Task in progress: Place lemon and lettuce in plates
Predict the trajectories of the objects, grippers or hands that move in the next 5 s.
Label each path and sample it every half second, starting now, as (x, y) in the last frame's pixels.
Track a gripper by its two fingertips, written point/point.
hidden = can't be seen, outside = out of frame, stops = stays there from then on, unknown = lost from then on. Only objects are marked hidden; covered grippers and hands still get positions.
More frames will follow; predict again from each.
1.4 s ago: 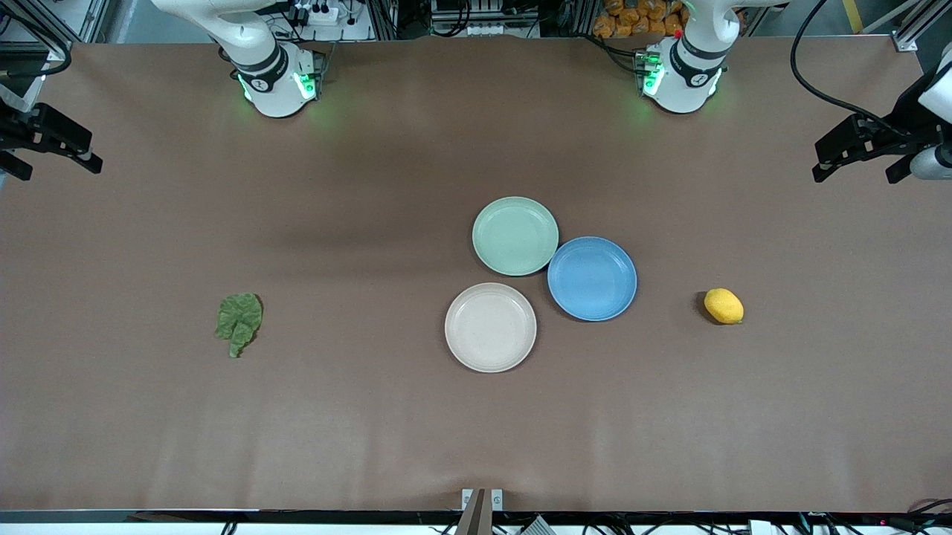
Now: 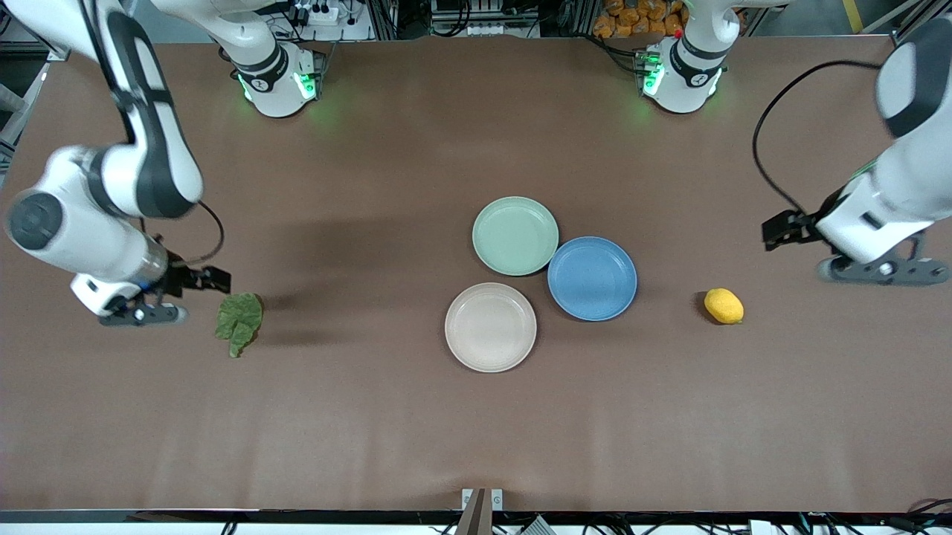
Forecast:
green lettuce leaf: (240, 321) (240, 321) (240, 321) (239, 318) (245, 301) (364, 250) (466, 221) (512, 221) (513, 231) stops
yellow lemon: (723, 306) (723, 306) (723, 306) (723, 306) (724, 306) (724, 307) (726, 317) (721, 334) (671, 347) (593, 335) (524, 321)
robot's left gripper: (770, 245)/(830, 247) (731, 275)/(785, 277) (719, 301)/(766, 295) (704, 311)/(744, 298) (712, 308)/(748, 294) (706, 306)/(740, 292) (708, 310)/(733, 300) (707, 334)/(733, 324) (653, 347)/(678, 336) (573, 335)/(599, 324) (501, 314)/(528, 307)
robot's right gripper: (180, 292)/(225, 289) (202, 334)/(241, 332) (220, 339)/(251, 340) (233, 336)/(239, 336) (238, 321)/(240, 321) (358, 279)/(360, 279) (477, 226)/(479, 226) (508, 235)/(509, 235) (502, 237)/(529, 244) (422, 203)/(474, 206) (219, 182)/(281, 179)

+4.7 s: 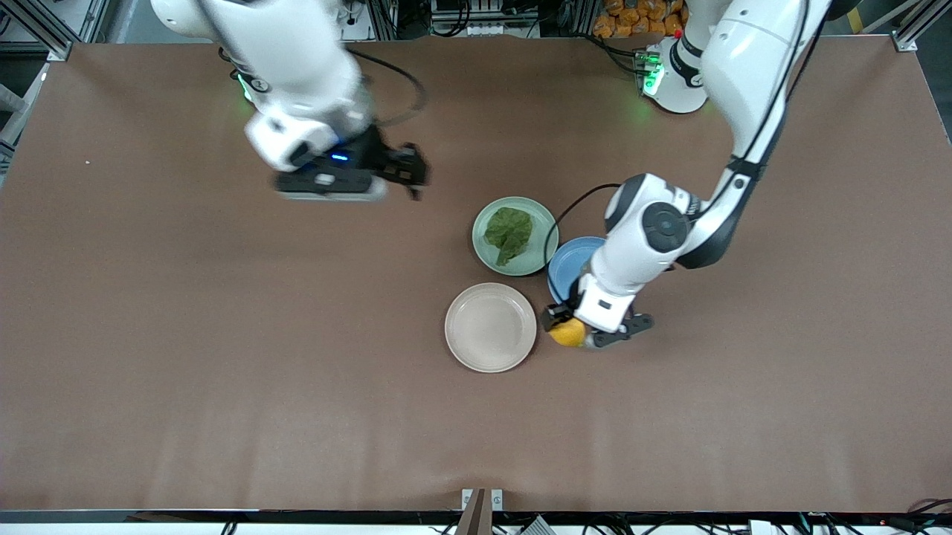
yellow lemon: (567, 331) (502, 316) (473, 313) stops
robot's left gripper: (547, 327)/(573, 318) (483, 311)/(511, 305) (456, 308)/(487, 302) (470, 329)/(506, 320) (565, 359)/(602, 343) (652, 370)/(687, 351) (732, 354)/(766, 333) (732, 300)/(769, 281) (743, 271)/(789, 259) (782, 208)/(843, 205) (800, 185)/(865, 186)
robot's right gripper: (358, 193)/(414, 194) (146, 186)/(208, 183) (34, 194)/(97, 194) (22, 195)/(86, 194) (25, 199)/(89, 199) (10, 200)/(75, 200) outside/(62, 189) (6, 189)/(72, 190) (11, 190)/(77, 191) (27, 189)/(91, 189) (41, 189)/(105, 187)

